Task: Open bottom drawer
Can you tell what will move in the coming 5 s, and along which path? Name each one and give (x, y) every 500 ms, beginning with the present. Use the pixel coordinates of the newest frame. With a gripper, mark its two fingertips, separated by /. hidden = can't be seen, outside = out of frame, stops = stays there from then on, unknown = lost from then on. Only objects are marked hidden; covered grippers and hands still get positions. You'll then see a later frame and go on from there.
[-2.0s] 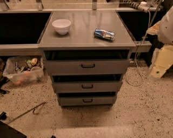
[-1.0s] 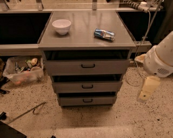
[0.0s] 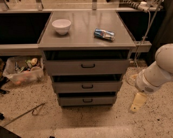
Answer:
robot gripper: (131, 77)/(132, 112) (130, 85)/(129, 122) (124, 96)/(120, 130) (115, 103)/(111, 135) (109, 104)/(105, 135) (105, 104)/(100, 133) (101, 103)/(95, 129) (100, 102)/(94, 126) (100, 100)/(93, 123) (101, 98)/(94, 119) (104, 95)/(96, 114)

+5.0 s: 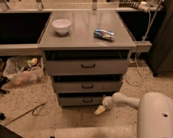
robot gripper: (104, 95)/(96, 114) (103, 97)/(96, 115) (102, 97)/(96, 114) (101, 95)/(94, 113) (100, 94)/(92, 111) (99, 93)/(92, 110) (99, 92)/(91, 107) (101, 96)/(95, 112) (103, 101)/(99, 118) (102, 100)/(97, 117) (100, 96)/(95, 114)

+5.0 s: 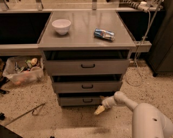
gray drawer with black handle: (87, 99) (87, 99) (87, 99) (87, 100) (87, 100) (87, 100) (87, 101) (87, 102) (88, 104) (88, 106) (88, 107)
robot gripper: (100, 96)/(95, 114) (98, 94)/(93, 111) (97, 94)/(92, 111) (97, 94)/(92, 111) (97, 94)/(92, 111) (98, 95)/(93, 112) (99, 96)/(95, 113) (99, 98)/(95, 115) (98, 101)/(95, 118) (99, 104)/(96, 121) (100, 106)/(96, 124)

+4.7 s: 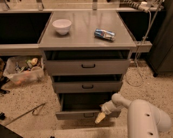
gray drawer with black handle: (88, 107) (88, 107) (88, 108) (88, 108) (88, 109) (88, 109) (88, 109) (88, 109) (88, 109) (88, 111) (89, 112)
robot gripper: (100, 105)/(96, 123) (100, 106)/(96, 124) (102, 110)/(99, 128) (106, 115)/(103, 133) (105, 115)/(102, 134) (103, 112)/(99, 131) (100, 110)/(97, 129) (99, 110)/(96, 129) (99, 112)/(96, 131) (100, 114)/(97, 132) (101, 116)/(98, 135)

